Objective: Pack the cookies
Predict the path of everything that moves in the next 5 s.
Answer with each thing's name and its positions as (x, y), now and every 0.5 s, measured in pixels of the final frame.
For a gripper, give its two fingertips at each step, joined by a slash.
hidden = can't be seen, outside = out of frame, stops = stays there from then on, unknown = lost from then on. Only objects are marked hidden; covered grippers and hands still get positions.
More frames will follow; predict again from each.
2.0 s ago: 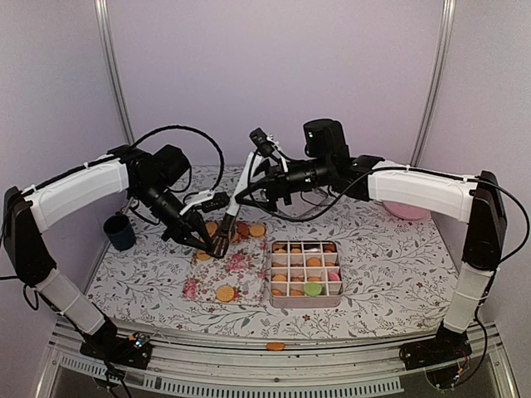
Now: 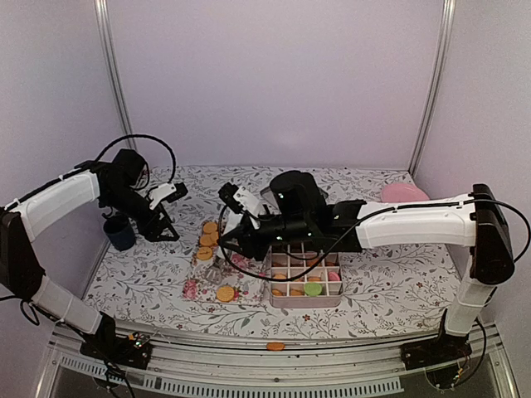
metal tongs with white handles: (224, 246) (225, 251) (227, 256) (229, 254) (226, 252) (224, 255) (223, 257) (224, 258) (228, 256) (240, 250) (298, 225)
round orange cookie: (225, 294) (225, 294) (225, 294) (225, 294) (225, 294) (225, 294) (225, 294) (227, 293) (232, 290) (243, 281) (293, 257)
robot's right gripper: (220, 241)/(226, 231) (216, 255)/(224, 243) (213, 254)/(222, 241) (218, 253)/(226, 243) (217, 239)/(224, 231) (211, 249)/(219, 241) (210, 250)/(219, 241) (210, 252)/(218, 241) (209, 255)/(218, 245) (221, 241)/(228, 233) (298, 211)/(308, 204)

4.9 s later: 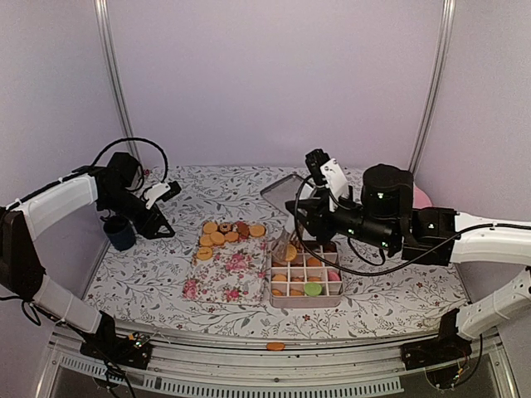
metal tongs with white handles: (293, 222) (337, 247) (339, 248) (339, 247) (339, 247) (335, 250) (335, 252) (338, 249) (337, 244) (333, 251) (331, 252)
round orange cookie: (289, 253) (327, 283) (328, 286) (328, 286) (328, 287) (328, 287) (330, 287) stops
robot's right gripper: (287, 203)/(297, 196) (328, 230)/(338, 225) (331, 235)/(342, 229) (331, 233)/(343, 226) (336, 219)/(346, 212) (318, 234)/(330, 225) (321, 234)/(328, 229) (326, 234)/(334, 228) (327, 230)/(335, 224) (318, 237)/(328, 229) (318, 238)/(328, 229)

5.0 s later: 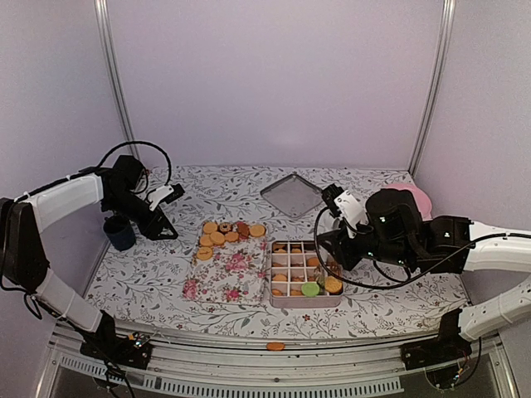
metal tongs with white handles: (330, 252) (338, 246) (332, 239) (326, 232) (309, 251) (311, 254) (319, 249) (323, 246) (324, 247) (333, 243) (347, 235)
round green cookie: (310, 289) (310, 289) (310, 289) (310, 289) (310, 289) (311, 287) (312, 280) (312, 275) (315, 277) (322, 271) (330, 263)
robot's right gripper: (318, 238)/(328, 229) (325, 237)/(335, 229) (328, 233)/(338, 224) (316, 222)/(324, 214) (293, 244)/(300, 234) (293, 250)/(300, 240) (305, 239)/(310, 232) (307, 237)/(316, 225) (312, 237)/(319, 230) (319, 231)/(325, 225) (340, 211)/(347, 206)

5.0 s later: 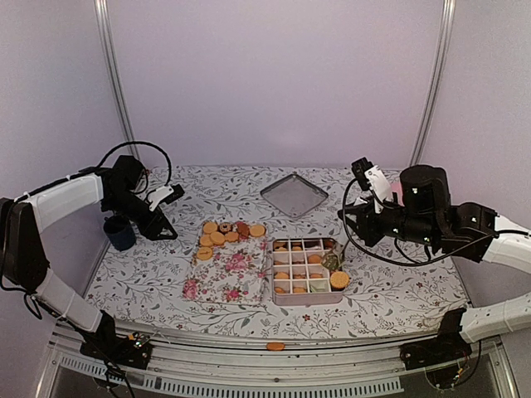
metal tongs with white handles: (348, 234) (354, 241) (354, 237) (356, 237) (358, 238) (358, 251) (357, 250) (352, 246) (349, 246) stops
round green cookie: (330, 262) (335, 272) (336, 266) (338, 267) (339, 267) (335, 271) hidden hidden hidden hidden hidden
robot's right gripper: (340, 213)/(347, 208) (346, 221)/(354, 216) (347, 217)/(356, 212) (347, 215)/(356, 209) (347, 221)/(358, 215) (349, 224)/(359, 219) (347, 223)/(354, 219) (338, 222)/(345, 216) (336, 226)/(342, 220) (335, 219)/(341, 212) (336, 217)/(342, 211)

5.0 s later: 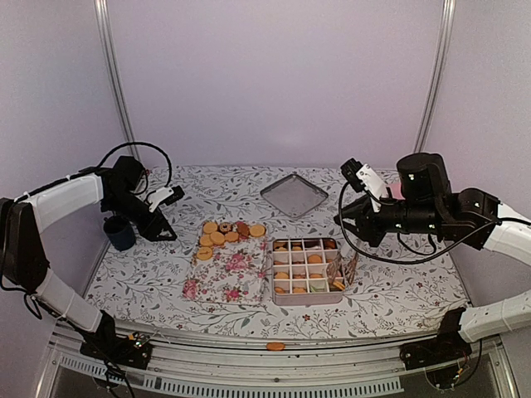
metal tongs with white handles: (348, 243) (350, 239) (352, 236) (355, 244) (353, 244) (351, 241) (353, 235) (363, 242) (364, 245) (361, 245) (349, 236)
robot's right gripper: (336, 218)/(342, 212) (334, 224)/(340, 218) (339, 209)/(344, 203) (343, 216)/(349, 210) (341, 217)/(347, 211) (338, 218)/(344, 212) (342, 203)/(348, 197) (350, 210)/(356, 205) (352, 213)/(358, 208) (348, 217)/(355, 212) (347, 212)/(354, 206)

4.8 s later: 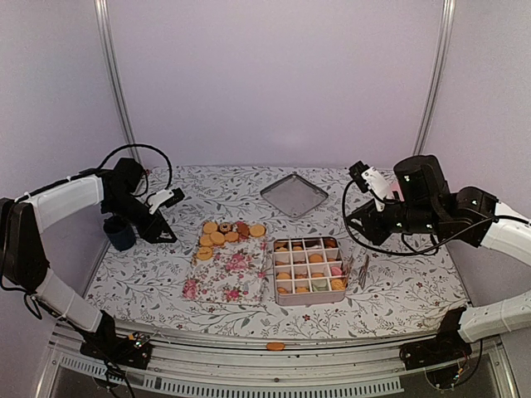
metal tongs with white handles: (359, 245) (326, 217) (252, 238) (241, 245) (241, 256) stops
square silver tin lid: (294, 195) (294, 195) (294, 195) (294, 195) (294, 195) (294, 195) (294, 195) (290, 195) (293, 192) (310, 170) (276, 171)
robot's left gripper: (169, 232)/(175, 240) (170, 227)/(179, 239) (172, 233)/(179, 246) (172, 235)/(179, 247) (169, 234)/(178, 247) (168, 233)/(177, 246) (167, 233)/(176, 247) (166, 232)/(176, 246) (166, 231)/(175, 245) (169, 225)/(178, 238) (210, 175)/(214, 180)
robot's right gripper: (347, 219)/(354, 214) (315, 184)/(321, 180) (247, 203)/(253, 203) (243, 206)/(256, 212) (265, 190)/(293, 197) (314, 188)/(334, 194) (311, 197)/(327, 202) (309, 200)/(319, 201) (321, 200)/(322, 200) (339, 165)/(339, 165) (312, 152)/(313, 152)

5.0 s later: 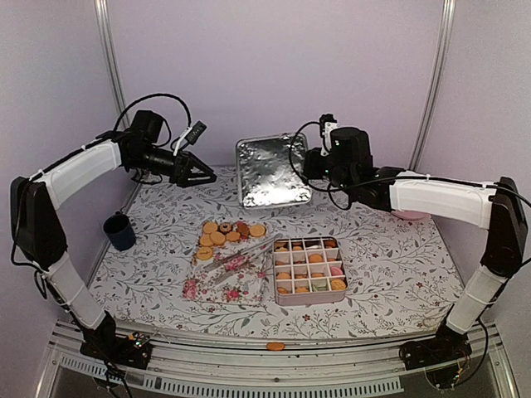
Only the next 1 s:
square silver tin lid: (273, 172) (256, 176) (260, 173)
robot's right gripper: (309, 154)/(309, 154) (291, 157)/(292, 157) (299, 155)/(299, 155)

